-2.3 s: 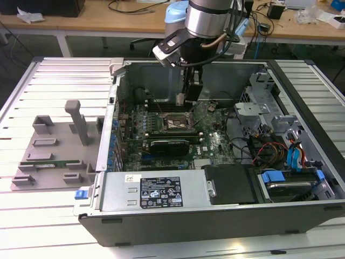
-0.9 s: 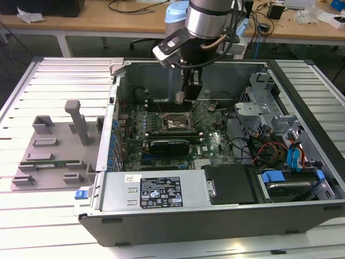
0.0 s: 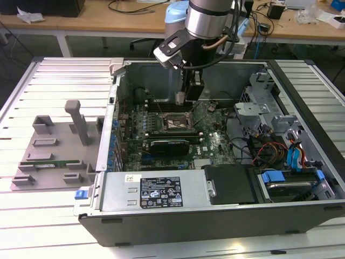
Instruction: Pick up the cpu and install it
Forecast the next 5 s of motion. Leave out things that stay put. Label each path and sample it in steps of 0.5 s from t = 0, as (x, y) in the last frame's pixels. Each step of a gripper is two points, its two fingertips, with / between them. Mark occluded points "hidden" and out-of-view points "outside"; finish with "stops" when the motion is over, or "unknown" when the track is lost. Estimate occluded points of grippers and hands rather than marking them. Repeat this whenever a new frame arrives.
silver square CPU: (184, 98) (184, 99) (184, 99) (183, 100) (183, 101) (182, 101) (181, 102) (180, 102) stops
gripper: (186, 108)/(184, 96) (186, 108)/(184, 97) (185, 109)/(184, 97) (185, 110)/(183, 98) (184, 110)/(183, 99) (183, 111)/(181, 99) (182, 111)/(180, 100) (181, 112)/(180, 100) stops

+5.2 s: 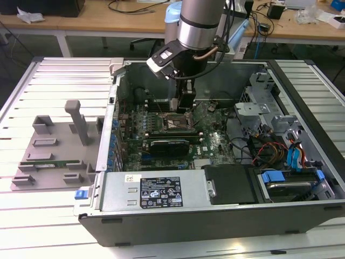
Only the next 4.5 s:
silver square CPU: (179, 105) (179, 105) (178, 106) (178, 107) (177, 109) (177, 110) (177, 113) (177, 116) (177, 119) (177, 121)
gripper: (180, 114)/(178, 102) (179, 115)/(178, 103) (179, 116)/(177, 104) (178, 116)/(177, 105) (178, 117)/(176, 106) (178, 119)/(176, 108) (178, 123)/(176, 111) (177, 126)/(176, 115) (177, 128)/(175, 117) (178, 129)/(176, 118)

